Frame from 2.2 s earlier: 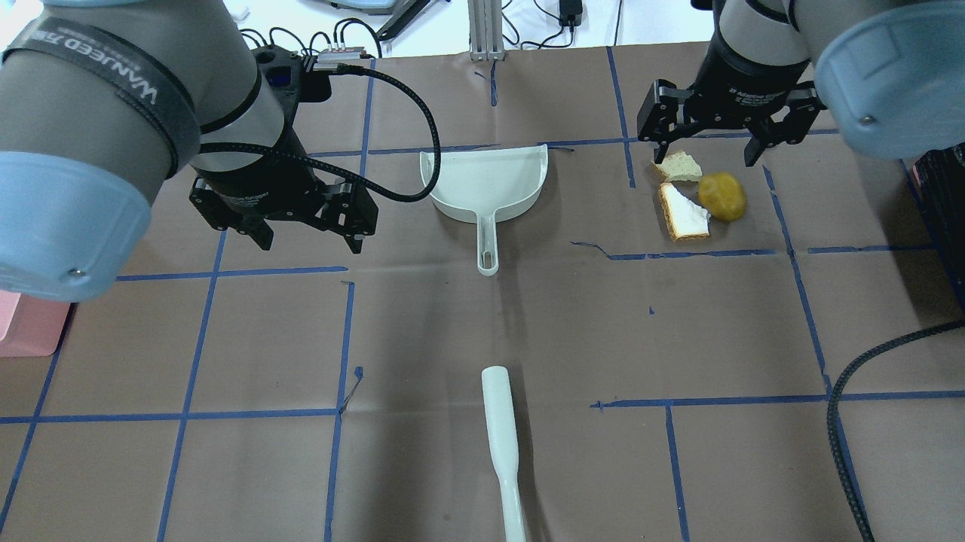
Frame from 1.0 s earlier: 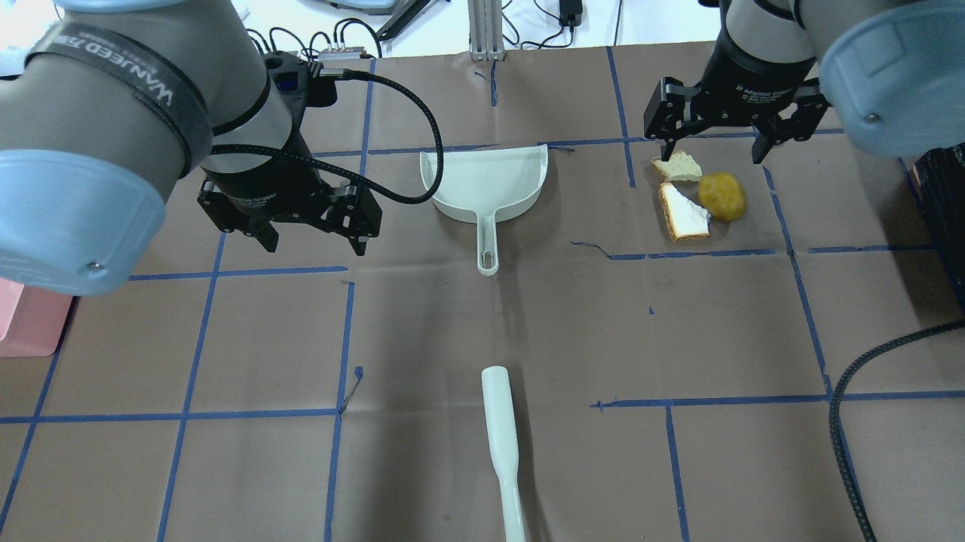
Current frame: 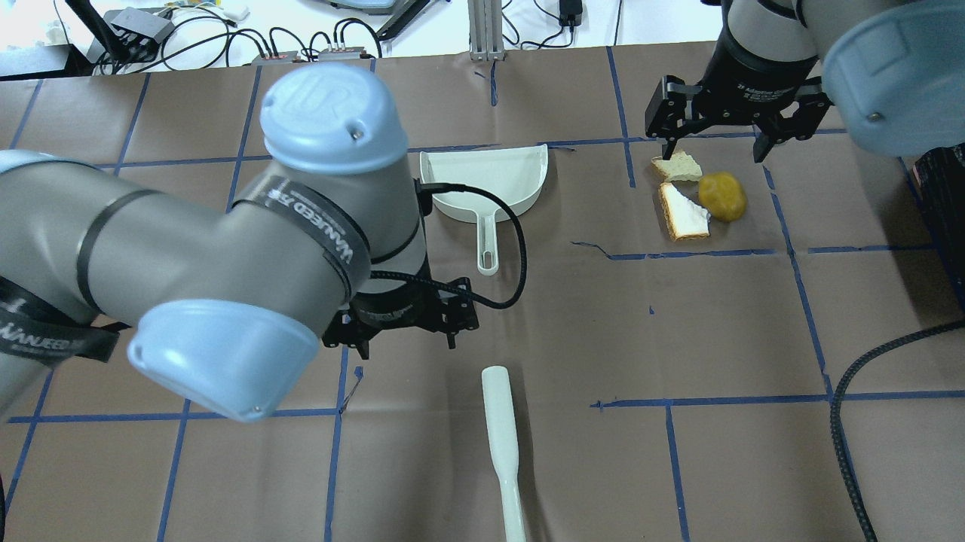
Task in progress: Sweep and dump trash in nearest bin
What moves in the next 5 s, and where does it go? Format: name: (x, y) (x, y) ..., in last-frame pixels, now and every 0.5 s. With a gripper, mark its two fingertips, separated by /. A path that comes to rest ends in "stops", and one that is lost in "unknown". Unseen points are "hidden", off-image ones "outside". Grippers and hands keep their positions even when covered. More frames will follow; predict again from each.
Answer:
robot's left gripper: (371, 356)/(449, 346) (417, 438)/(494, 425) (457, 509)/(531, 489) (449, 516)/(518, 490) (462, 518)/(528, 495) (495, 522)/(560, 512) (492, 526)/(555, 519) (491, 532)/(550, 521) (492, 540)/(540, 529) outside (510, 529)/(530, 524)

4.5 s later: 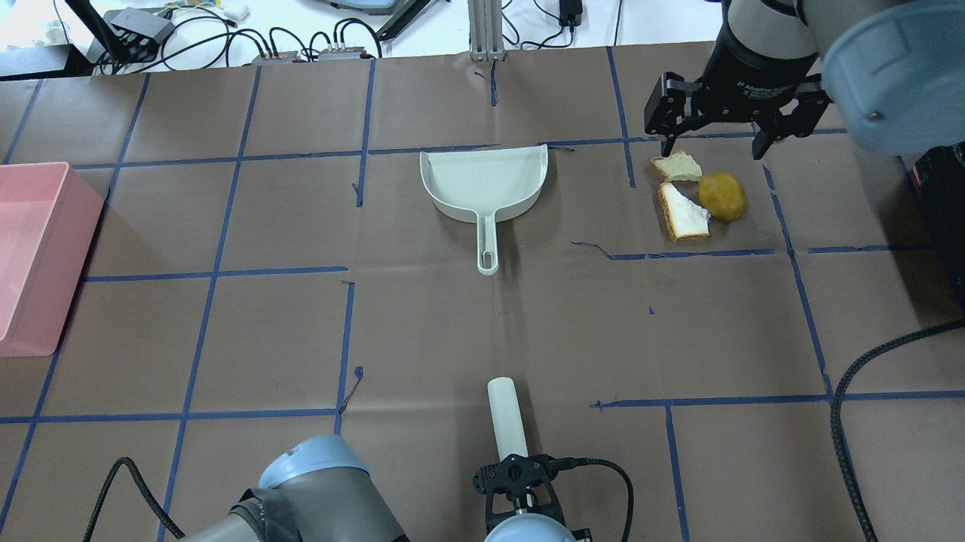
white hand brush: (514, 468) (494, 448) (468, 418) (421, 369) (346, 318) (301, 301) (280, 339) (270, 344) (264, 330) (260, 318) (262, 314)
robot's left gripper: outside (508, 528)/(528, 523) (461, 485)/(481, 483) (394, 430)/(415, 430) (314, 378)/(334, 380) (270, 372)/(291, 372) (257, 411)/(280, 410) (246, 427)/(269, 425) (236, 396)/(258, 393) (234, 390)/(256, 388) (237, 383)/(259, 380)
robot's right gripper: (667, 150)/(751, 153) (667, 150)/(751, 153) (666, 150)/(749, 153) (660, 150)/(743, 154) (635, 161)/(714, 164) (581, 180)/(656, 178) (525, 166)/(595, 159) (478, 174)/(543, 168) (447, 214)/(507, 205) (461, 232)/(518, 222) (460, 224)/(514, 215)

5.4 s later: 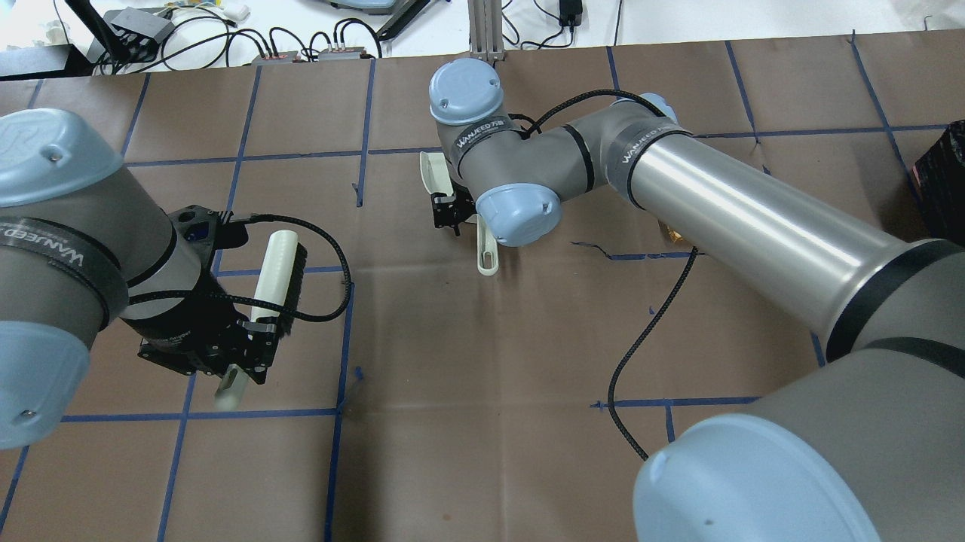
pale green dustpan: (484, 194) (484, 194) (484, 194) (484, 192) (484, 183) (484, 174) (496, 144) (541, 122) (601, 109) (664, 97) (783, 112)
robot's right gripper: (461, 231)/(514, 222) (463, 233)/(515, 227) (461, 232)/(514, 229) (463, 233)/(511, 231) (481, 236)/(499, 235) (480, 222)/(499, 221) (491, 191)/(512, 190) (550, 165)/(572, 162) (644, 141)/(665, 133) (761, 127)/(776, 114) (885, 133)/(891, 116)

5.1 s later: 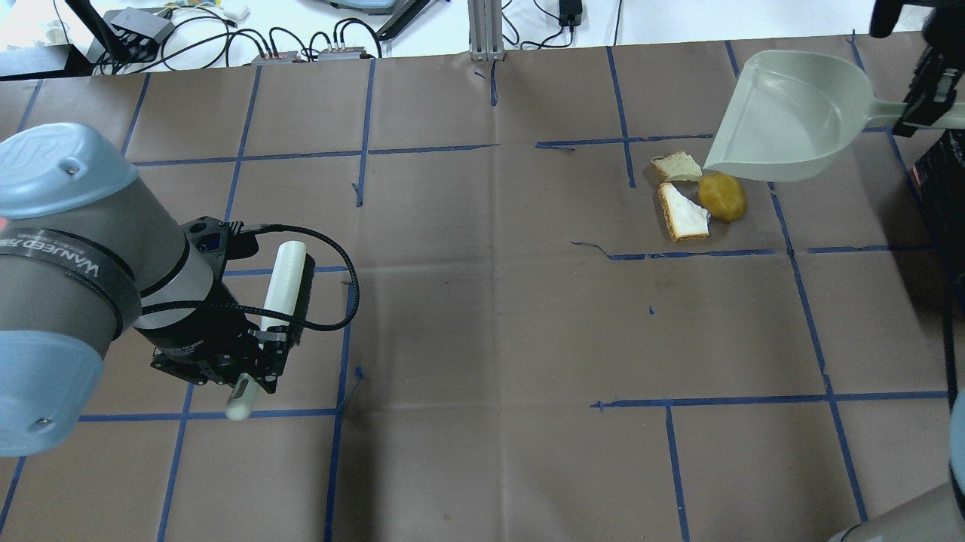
white hand brush: (274, 321) (287, 322) (317, 306) (348, 287) (387, 270) (434, 253) (507, 232) (612, 207) (635, 202) (640, 204) (655, 207)
pale green dustpan: (807, 116) (877, 130) (871, 151) (858, 173) (842, 185) (823, 183) (806, 183) (801, 188) stops
robot's left gripper: (250, 390)/(272, 387) (264, 389)/(285, 386) (279, 387)/(300, 383) (306, 355)/(326, 353) (366, 338)/(385, 339) (428, 310)/(446, 312) (522, 270)/(540, 272) (596, 257)/(613, 258) (621, 255)/(637, 256) (641, 258)/(656, 259) (656, 260)/(671, 260)
robot's right gripper: (902, 132)/(907, 115) outside outside outside/(958, 146) (935, 167)/(929, 150) (904, 167)/(898, 151) (892, 174)/(886, 158) (889, 178)/(883, 162) stops

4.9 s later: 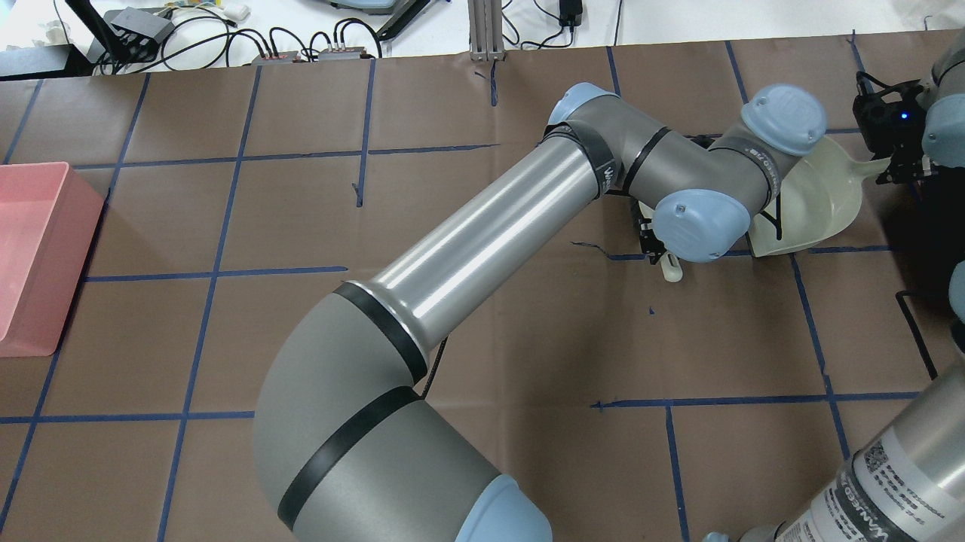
white hand brush: (650, 206) (695, 208) (735, 212) (775, 217) (779, 218) (721, 220) (709, 230) (742, 227) (775, 224) (756, 221) (695, 214)
robot's left gripper: (654, 260)/(669, 260) (695, 261)/(712, 260) (746, 266)/(763, 263) (797, 274)/(816, 269) (798, 273)/(817, 266) (727, 277)/(743, 273) (721, 291)/(737, 286) (776, 283)/(793, 277) (807, 278)/(826, 271) (768, 280)/(786, 275) (686, 280)/(704, 276)
robot's right gripper: (886, 180)/(879, 164) (883, 180)/(876, 164) (882, 180)/(876, 164) (882, 180)/(876, 164) (881, 180)/(875, 164) (875, 179)/(869, 164) (873, 179)/(867, 163) (873, 179)/(866, 163) (872, 180)/(865, 164) stops

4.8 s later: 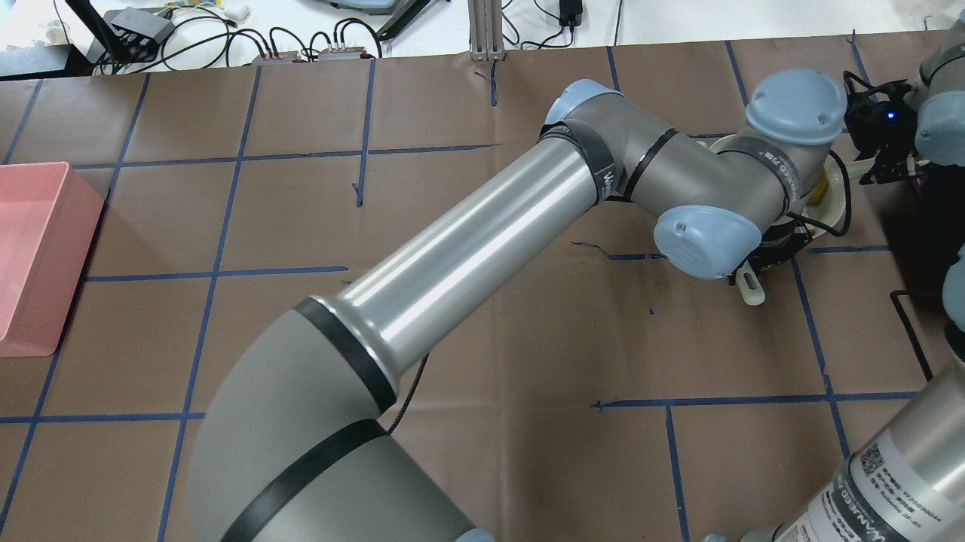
white hand brush: (719, 217) (657, 210) (600, 282) (543, 364) (495, 432) (497, 438) stops
pale green dustpan: (783, 190) (781, 190) (777, 183) (772, 176) (767, 170) (796, 155) (827, 152) (890, 164) (956, 178) hidden hidden
large bread slice: hidden (775, 211) (771, 205) (767, 199) (763, 194) (789, 183) (816, 181) (880, 193) (953, 206) hidden hidden
small bread piece: hidden (758, 170) (754, 163) (749, 154) (745, 148) (767, 132) (796, 127) (856, 139) (927, 151) hidden hidden
yellow-brown potato: (805, 181) (800, 178) (796, 171) (792, 163) (789, 157) (817, 142) (849, 140) (903, 148) hidden hidden hidden
robot's left gripper: (724, 280)/(742, 276) (616, 305)/(635, 301) (529, 403)/(549, 401) (492, 474)/(511, 471) (492, 506)/(511, 505) (493, 512)/(512, 511) (491, 518)/(510, 516) (491, 519)/(510, 518) (487, 516)/(511, 514) (475, 504)/(531, 500) (479, 430)/(547, 419)
robot's right gripper: (868, 181)/(862, 165) (860, 181)/(854, 166) (848, 179)/(842, 164) (843, 171)/(837, 155) (861, 159)/(854, 142) (890, 146)/(883, 128) (931, 149)/(924, 130) outside outside outside outside

